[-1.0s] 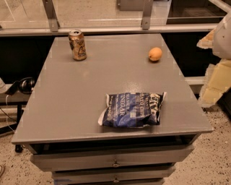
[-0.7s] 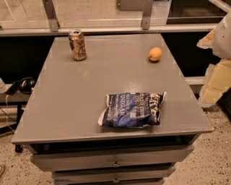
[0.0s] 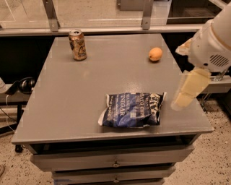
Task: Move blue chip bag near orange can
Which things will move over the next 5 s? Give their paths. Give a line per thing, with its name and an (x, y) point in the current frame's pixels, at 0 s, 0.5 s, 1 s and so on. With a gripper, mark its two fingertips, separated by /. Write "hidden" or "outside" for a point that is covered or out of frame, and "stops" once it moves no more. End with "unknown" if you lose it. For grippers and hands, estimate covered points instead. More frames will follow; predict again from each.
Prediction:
blue chip bag: (132, 110) (132, 110) (132, 110) (132, 110) (131, 110) (130, 104) (127, 86) (123, 67) (114, 57) (105, 55) (101, 53)
robot gripper: (175, 108)/(177, 51) (163, 116)/(164, 63) (152, 125)/(152, 75) (147, 120)/(148, 84) (142, 115)/(144, 94) (138, 105)/(140, 94) (134, 86)/(136, 78) (130, 67)/(132, 61) (119, 56)/(121, 52) (110, 54)/(112, 49) (105, 52)/(106, 48)

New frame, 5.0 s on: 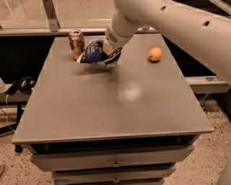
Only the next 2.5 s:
blue chip bag: (101, 53) (99, 52) (100, 55) (103, 60) stops
robot gripper: (105, 52)/(106, 48) (103, 50)/(104, 46) (101, 53)/(102, 47) (96, 60)/(101, 47) (97, 64)/(105, 45) (100, 65)/(109, 44)

